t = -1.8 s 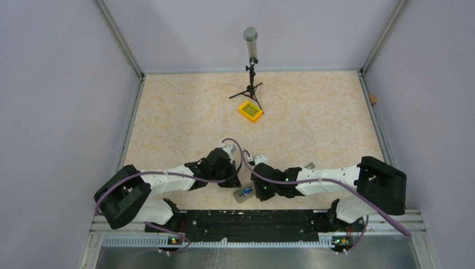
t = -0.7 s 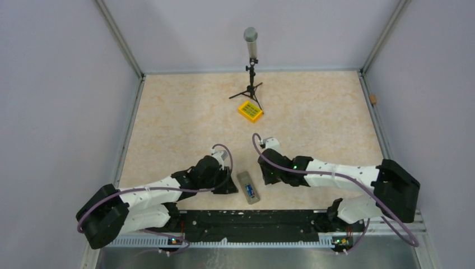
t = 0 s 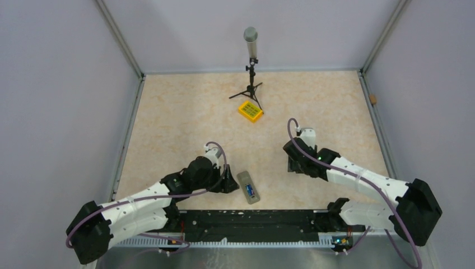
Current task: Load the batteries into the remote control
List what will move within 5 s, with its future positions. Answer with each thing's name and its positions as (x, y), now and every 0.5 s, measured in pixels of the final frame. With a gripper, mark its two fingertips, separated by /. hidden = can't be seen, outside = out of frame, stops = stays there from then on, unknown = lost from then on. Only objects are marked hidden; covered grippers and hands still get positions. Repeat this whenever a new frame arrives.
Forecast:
grey battery cover: hidden hidden hidden hidden hidden hidden (269, 161) (256, 162) (253, 179) (246, 183) (243, 185)
robot's left gripper: (225, 185)/(238, 186) (224, 185)/(238, 186) (224, 185)/(238, 187) (224, 186)/(237, 188) (223, 186)/(237, 188) (224, 185)/(238, 187) (237, 175)/(246, 175) (242, 167)/(243, 164) (244, 166)/(237, 165) (242, 175)/(234, 175) (241, 178)/(232, 179)
robot's right gripper: (292, 165)/(304, 165) (296, 166)/(306, 167) (297, 169)/(305, 169) (300, 170)/(303, 170) (301, 170)/(301, 170) (290, 164)/(290, 164) (266, 159)/(266, 159) (258, 163)/(258, 163) (254, 183)/(254, 183) (252, 188)/(252, 188) (246, 191)/(246, 191)

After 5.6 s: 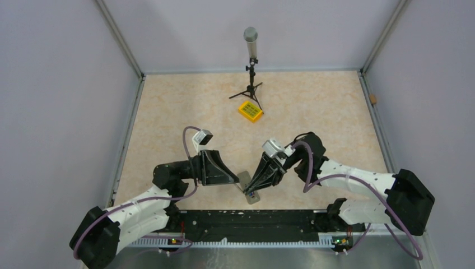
grey battery cover: (240, 187) (240, 189) (243, 184) (241, 174) (239, 170) (236, 169) (235, 167) (237, 168) hidden hidden hidden
robot's left gripper: (238, 179)/(234, 179) (238, 179)/(236, 180) (240, 176)/(239, 176) (237, 167)/(238, 165) (234, 164)/(235, 162) (234, 164)/(234, 162) (233, 164)/(234, 162) (232, 168)/(234, 162) (230, 168)/(233, 164) (230, 168)/(236, 165) (240, 165)/(248, 161)
robot's right gripper: (244, 192)/(244, 192) (246, 194)/(241, 188) (249, 190)/(245, 175) (239, 188)/(240, 173) (239, 179)/(242, 168) (235, 174)/(238, 166) (236, 169)/(237, 166) (240, 170)/(242, 167) (250, 174)/(252, 170) (256, 177)/(258, 172) (261, 188)/(264, 185)

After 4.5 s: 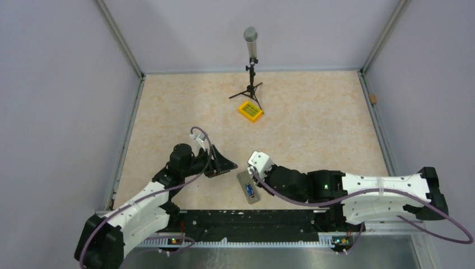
robot's left gripper: (230, 168)/(236, 165) (241, 164)/(248, 161) (250, 163)/(258, 160) (249, 169)/(256, 166) (245, 174)/(251, 172) (236, 174)/(245, 172) (220, 171)/(230, 168) (212, 170)/(222, 166) stops
robot's right gripper: (256, 177)/(259, 173) (261, 188)/(264, 185) (263, 193)/(265, 190) (262, 193)/(265, 190) (262, 196)/(265, 193) (258, 196)/(260, 192) (253, 194)/(255, 191) stops

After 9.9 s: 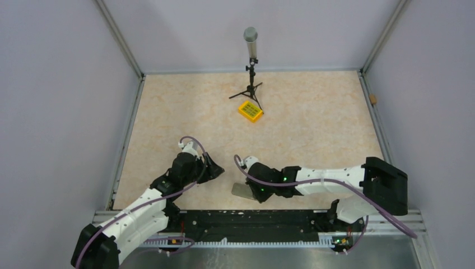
robot's left gripper: (213, 173)/(223, 169) (214, 174)/(224, 170) (223, 182)/(231, 179) (226, 184)/(233, 181) (227, 186)/(233, 183) (228, 186)/(234, 184) (228, 187)/(235, 185) (230, 188)/(235, 186) stops
robot's right gripper: (254, 196)/(254, 196) (262, 188)/(263, 188) (263, 189)/(264, 189) (259, 191)/(262, 189) (258, 193)/(261, 191) stops

